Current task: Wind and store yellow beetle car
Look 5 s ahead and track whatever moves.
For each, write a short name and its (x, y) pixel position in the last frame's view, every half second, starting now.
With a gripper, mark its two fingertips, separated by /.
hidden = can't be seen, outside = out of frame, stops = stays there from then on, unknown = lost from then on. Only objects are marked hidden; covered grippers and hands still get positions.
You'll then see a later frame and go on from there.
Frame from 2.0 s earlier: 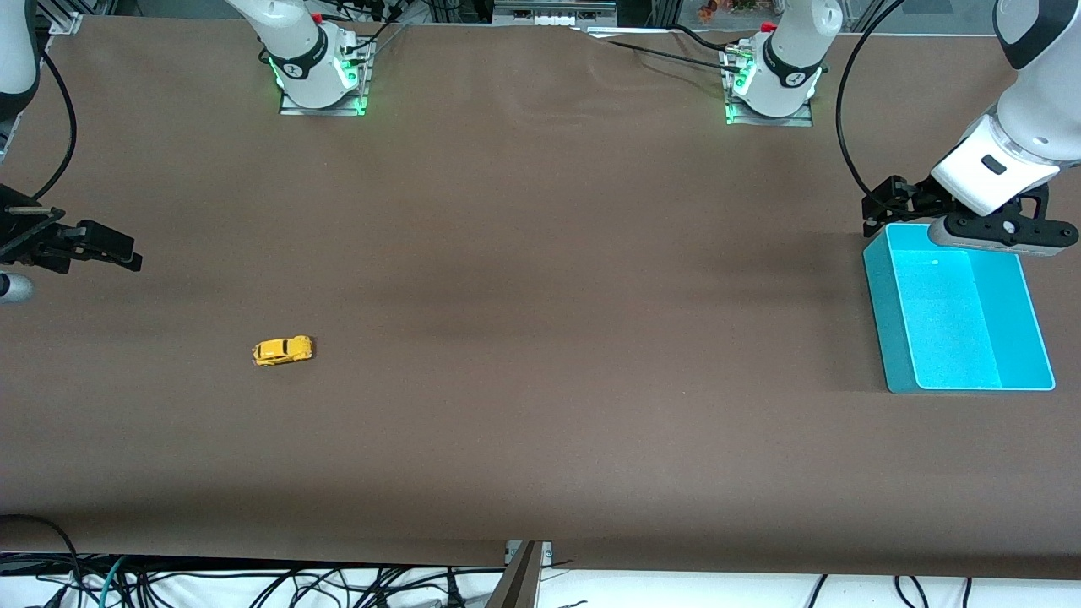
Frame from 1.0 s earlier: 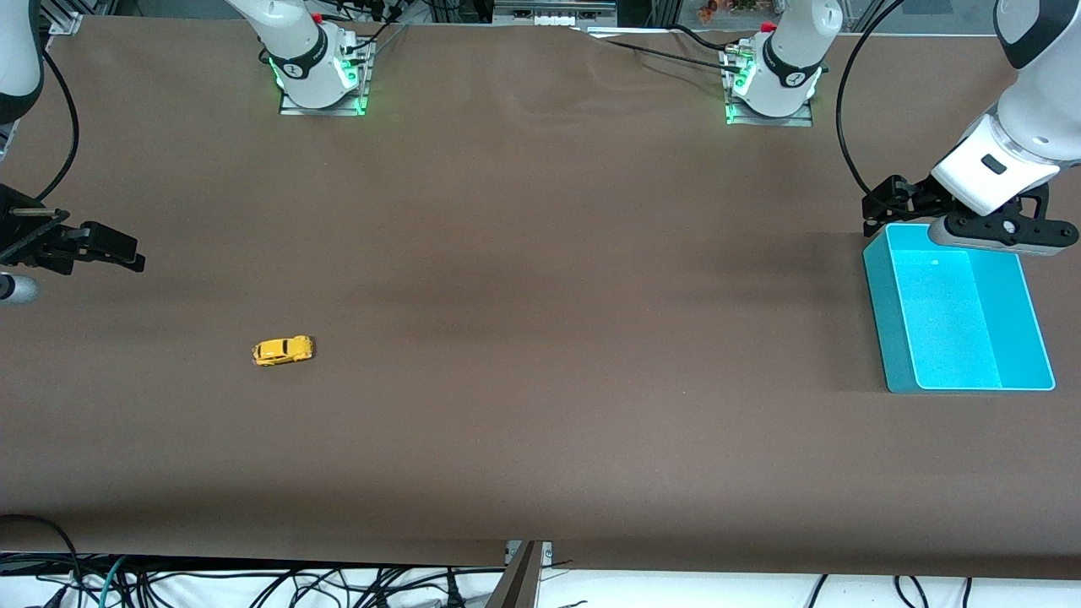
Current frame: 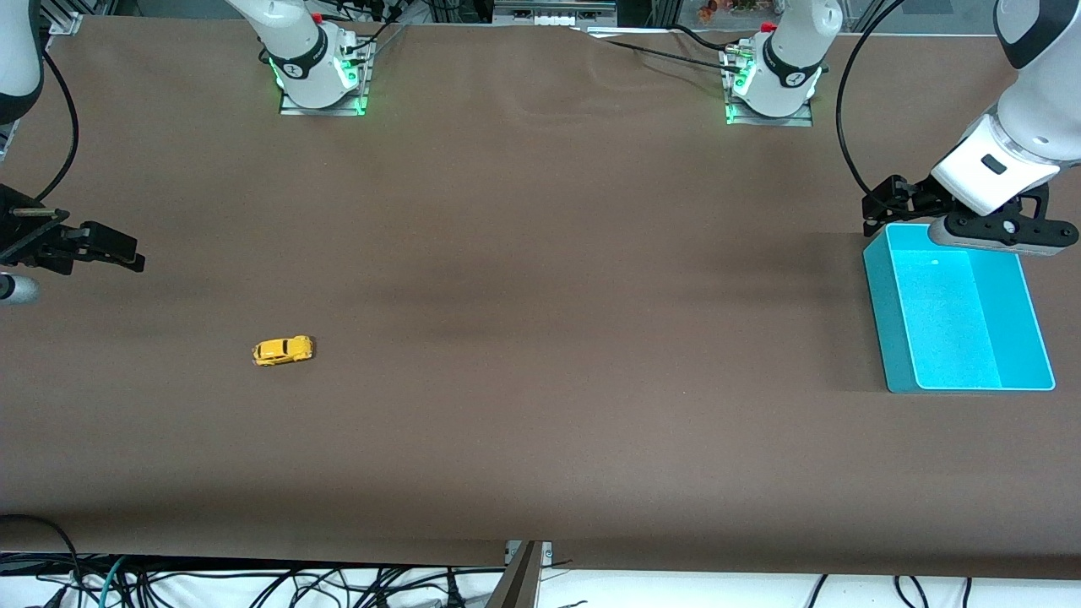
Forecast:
yellow beetle toy car: (284, 350) (284, 350) (284, 350) (284, 350) (284, 350) (284, 350) (284, 350) (283, 351) (283, 352) (276, 352) (245, 349)
robot's right gripper: (74, 267)/(138, 264) (99, 267)/(161, 263) (129, 301)/(185, 275) (180, 357)/(212, 311) (239, 378)/(249, 331) (263, 376)/(268, 332) (277, 374)/(278, 332) (274, 372)/(272, 336) (272, 364)/(271, 346) (264, 364)/(264, 345) (233, 362)/(235, 343)

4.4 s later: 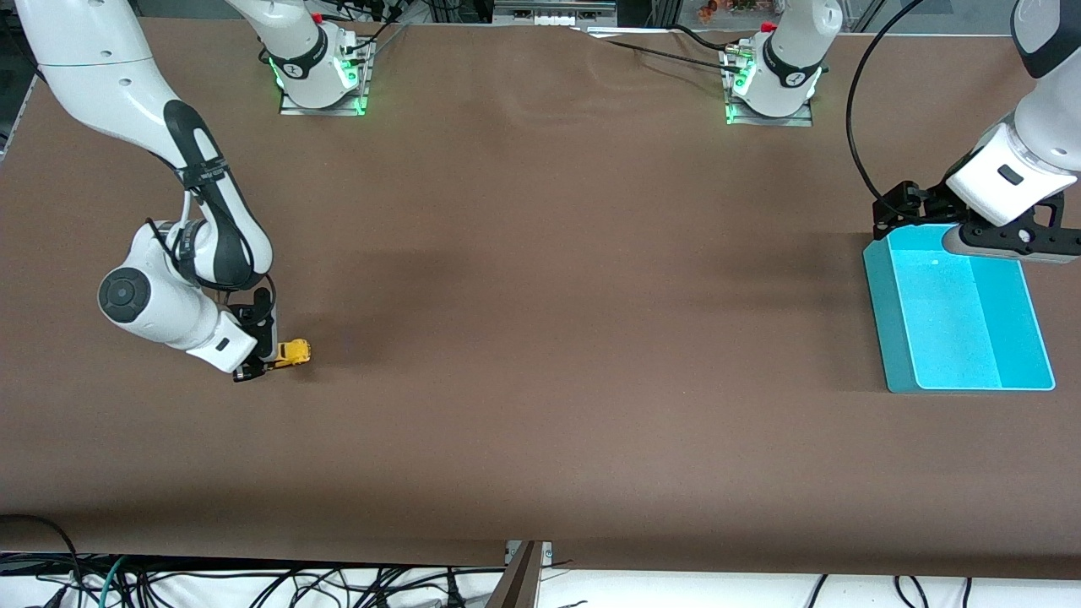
yellow beetle toy car: (282, 353) (251, 350) (221, 346) (218, 344) (332, 336) (539, 323) (684, 314) (760, 309) (782, 307) stops
robot's left gripper: (878, 233)/(945, 239) (880, 237)/(946, 243) (879, 237)/(945, 243) (882, 237)/(948, 242) (879, 233)/(945, 239) (880, 233)/(946, 239) (879, 233)/(945, 239) (867, 231)/(931, 238) (844, 223)/(900, 244) (814, 267)/(847, 308) (798, 287)/(814, 330)
robot's right gripper: (269, 364)/(268, 345) (240, 363)/(241, 344) (205, 358)/(207, 339) (185, 357)/(189, 333) (152, 395)/(168, 346) (126, 389)/(170, 343) (128, 356)/(183, 320) (149, 311)/(208, 288) (77, 304)/(148, 288) (70, 274)/(145, 259) (53, 259)/(126, 249)

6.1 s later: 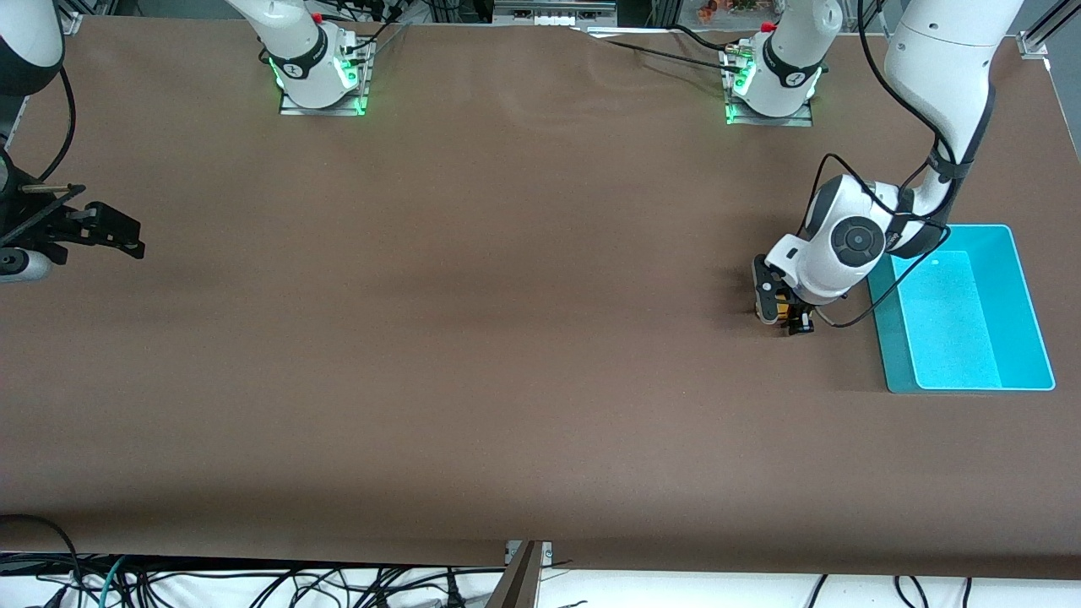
yellow beetle toy car: (784, 307) (792, 309) (858, 304) (940, 297) stops
robot's left gripper: (782, 293)/(788, 326) (788, 304)/(792, 325) (828, 297)/(833, 322) (946, 285)/(950, 311) (947, 295)/(950, 318) (941, 295)/(943, 322) (943, 287)/(948, 331) (985, 262)/(988, 313) (927, 251)/(935, 306) (862, 227)/(895, 279) (849, 230)/(912, 262)

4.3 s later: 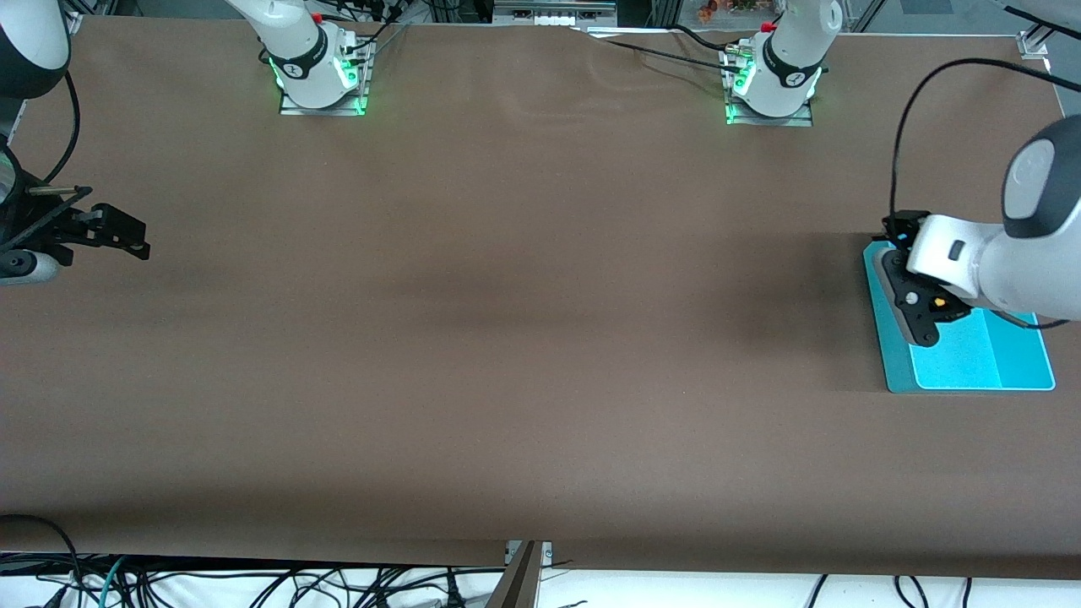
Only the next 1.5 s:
robot's left gripper: (881, 238)/(904, 292) (840, 218)/(894, 259) (847, 231)/(915, 243) (862, 241)/(926, 243)

